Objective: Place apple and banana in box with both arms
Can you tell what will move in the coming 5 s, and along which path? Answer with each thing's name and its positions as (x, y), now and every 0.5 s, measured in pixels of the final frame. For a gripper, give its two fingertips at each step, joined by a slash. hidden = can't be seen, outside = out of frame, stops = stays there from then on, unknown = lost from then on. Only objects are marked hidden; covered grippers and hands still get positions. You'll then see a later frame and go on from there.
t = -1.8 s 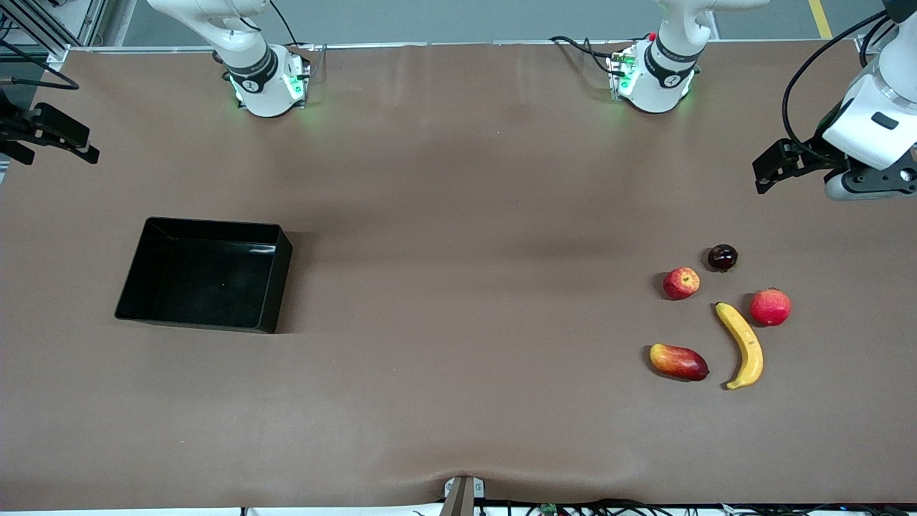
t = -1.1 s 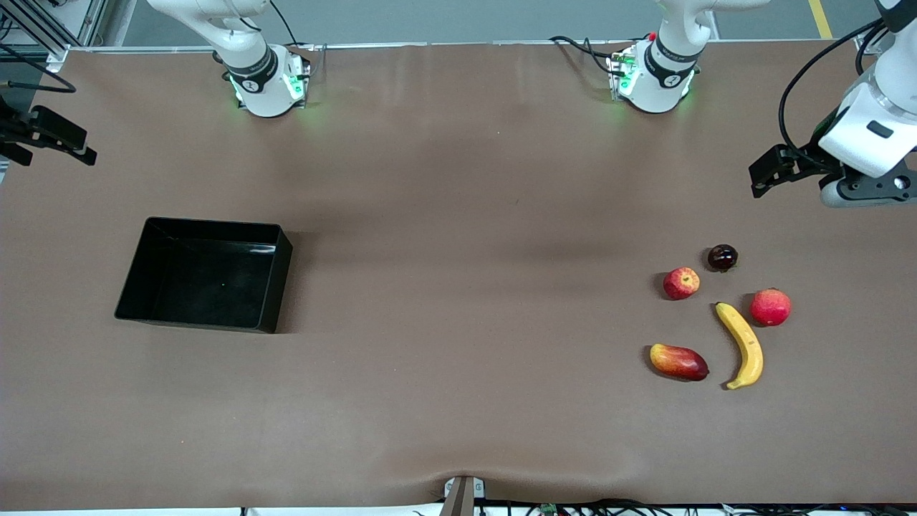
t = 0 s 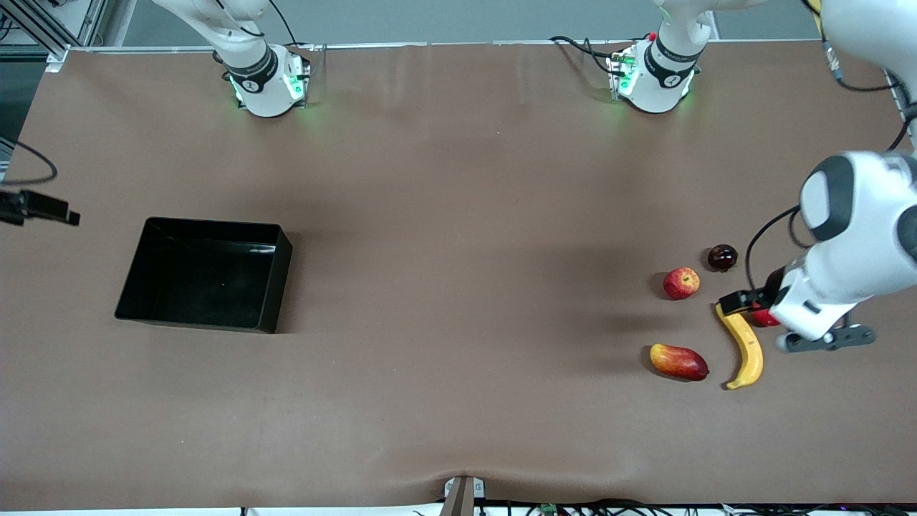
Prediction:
black box: (205, 274) (205, 274) (205, 274) (206, 274) (220, 273) (236, 271) (311, 262) (417, 249) (484, 245) (499, 247) (499, 248)
red-yellow apple: (682, 282) (682, 282) (682, 282) (682, 282) (693, 282) (707, 281) (710, 277) (706, 272) (692, 269) (648, 260) hidden
robot's left gripper: (724, 312)/(772, 306) (685, 309)/(725, 303) (671, 290)/(709, 284) (670, 284)/(700, 280) (675, 289)/(702, 285) (693, 293)/(721, 288) (714, 276)/(745, 270) (713, 273)/(746, 268) (678, 270)/(710, 265) (638, 262)/(670, 258) (570, 248)/(601, 241)
robot's right gripper: (24, 221)/(75, 221) (61, 265)/(103, 268) (99, 272)/(136, 274) (131, 269)/(140, 270) (131, 268)/(133, 268) (137, 268)/(139, 268) (218, 269)/(220, 269) (332, 254)/(334, 254) (416, 239)/(418, 239) (413, 253)/(429, 253) (335, 261)/(378, 264)

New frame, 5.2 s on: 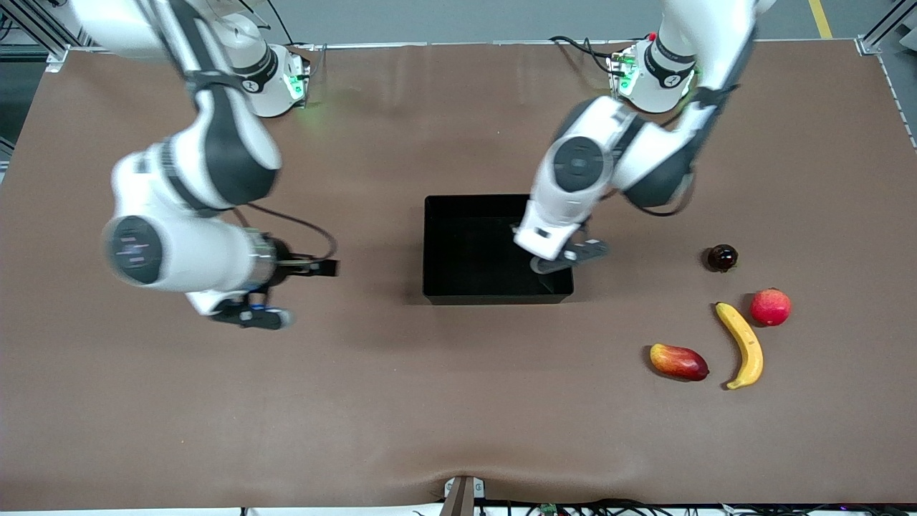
yellow banana: (744, 344) (744, 344) (744, 344) (744, 344) (744, 344) (744, 344) (744, 344) (747, 345) (745, 331) (690, 297) (588, 275)
robot's left gripper: (528, 239)/(557, 231) (507, 233)/(533, 225) (513, 226)/(541, 217) (523, 249)/(562, 235) (649, 297)/(693, 283) (705, 330)/(749, 321) (732, 346)/(776, 348) (730, 356)/(761, 358) (759, 349)/(777, 350) (695, 313)/(714, 313) (567, 274)/(585, 271)
robot's right gripper: (289, 263)/(334, 268) (161, 250)/(211, 258) (49, 204)/(104, 217) (30, 141)/(91, 149) (12, 158)/(76, 157) (17, 157)/(80, 155) (20, 156)/(83, 154) stops

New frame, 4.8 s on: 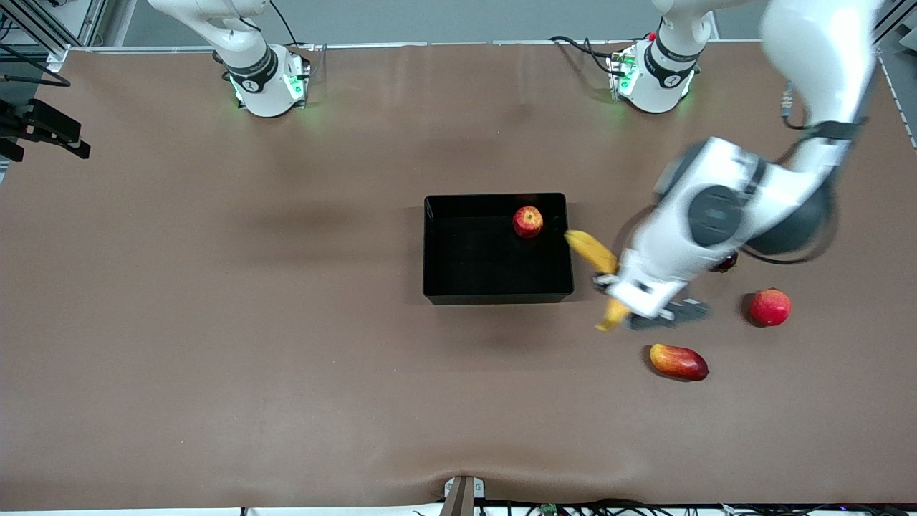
yellow banana: (603, 278) (554, 270) (504, 262) (474, 257) stops
robot's left gripper: (610, 290)/(628, 287) (504, 255)/(521, 252) (480, 260)/(495, 259) (469, 268)/(495, 265) (554, 285)/(602, 273) (679, 256)/(738, 245) (750, 210)/(817, 204) (778, 159)/(843, 157) (769, 150)/(834, 148) (775, 151)/(839, 149) (779, 154)/(843, 151)

